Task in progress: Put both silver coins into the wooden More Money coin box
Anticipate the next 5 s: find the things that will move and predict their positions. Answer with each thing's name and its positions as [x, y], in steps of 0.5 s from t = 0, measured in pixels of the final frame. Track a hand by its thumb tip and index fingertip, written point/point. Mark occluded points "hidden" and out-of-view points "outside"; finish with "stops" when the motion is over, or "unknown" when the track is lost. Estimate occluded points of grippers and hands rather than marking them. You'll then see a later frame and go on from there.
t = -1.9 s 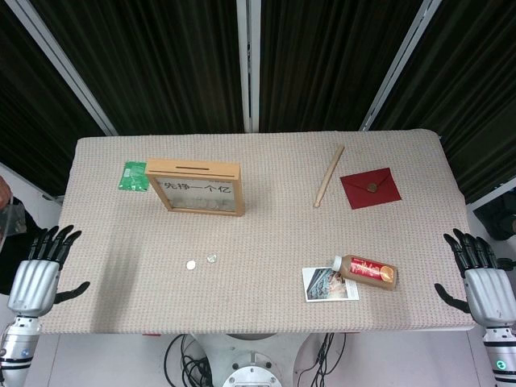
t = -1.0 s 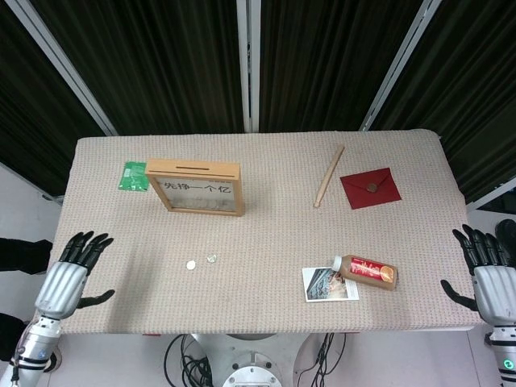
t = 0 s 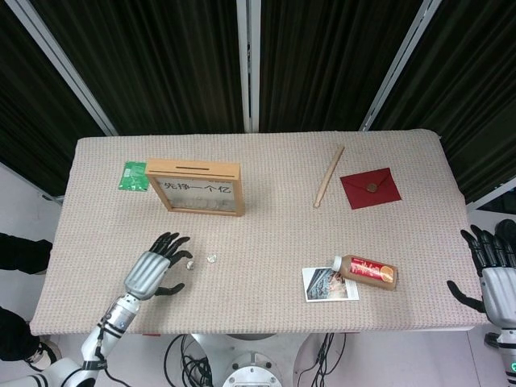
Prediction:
silver coin: [191, 264] [191, 264] [191, 264] [191, 264] [191, 264] [191, 264] [191, 264] [192, 264] [192, 264] [186, 262] [146, 238]
left robot hand: [184, 285]/[192, 257] [188, 280]/[194, 261] [187, 280]/[192, 266] [188, 278]/[191, 266] [187, 275]/[192, 265] [188, 272]/[192, 265] [191, 269]/[191, 265] [192, 267]/[191, 262] [192, 266]/[191, 262] [187, 265]/[185, 261] [145, 241]/[144, 237]
right robot hand: [448, 281]/[462, 231] [453, 282]/[468, 231] [456, 282]/[471, 231] [457, 282]/[472, 231] [457, 282]/[472, 232] [456, 283]/[472, 233] [458, 284]/[473, 233] [458, 284]/[473, 234] [459, 285]/[474, 234] stops

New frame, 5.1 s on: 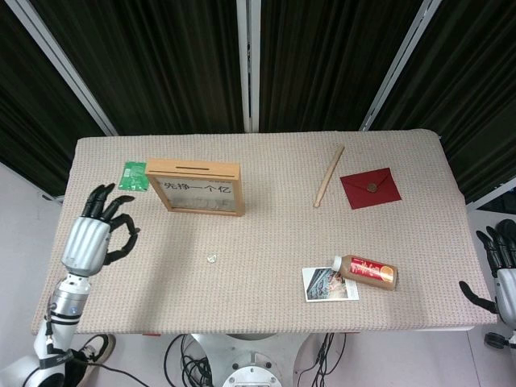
silver coin: [136, 231] [151, 184] [177, 171] [187, 169] [190, 169] [189, 168] hidden hidden hidden hidden hidden
left robot hand: [135, 235]/[134, 231] [151, 188]/[149, 183] [177, 173]/[176, 169] [188, 171]/[185, 167] [192, 170]/[189, 166] [191, 170]/[188, 166] [188, 168]/[195, 149] [175, 192]/[185, 166] [161, 245]/[173, 217] [166, 278]/[184, 250] [181, 275]/[199, 246]

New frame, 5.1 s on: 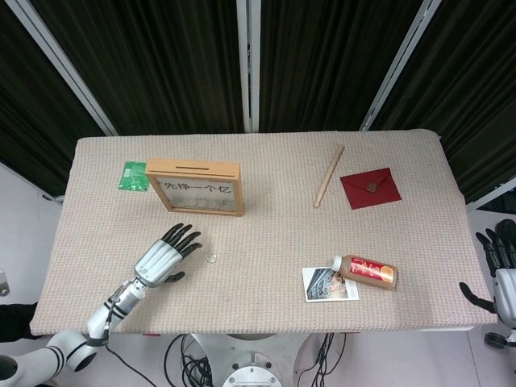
left robot hand: [184, 273]/[202, 245] [198, 271]/[211, 248] [200, 270]/[211, 254] [204, 268]/[213, 258] [206, 267]/[214, 258] [207, 265]/[215, 258] [208, 264]/[215, 258] [211, 263]/[215, 256] [211, 261]/[214, 253] stops

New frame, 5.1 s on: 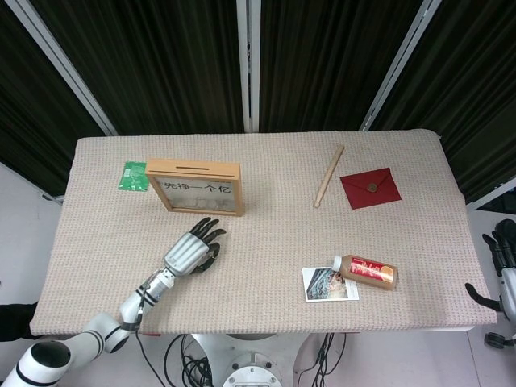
silver coin: [214, 257] [211, 256] [170, 241] [160, 187] [184, 167] [196, 168] [196, 167] [195, 168] hidden hidden hidden
left robot hand: [213, 259]/[214, 256] [210, 258]/[212, 254] [168, 243]/[170, 239] [159, 190]/[159, 185] [183, 170]/[183, 165] [196, 170]/[196, 165] [196, 169]/[196, 165] [195, 169]/[195, 165] [194, 171]/[198, 157] [176, 187]/[180, 160] [152, 208]/[153, 173]

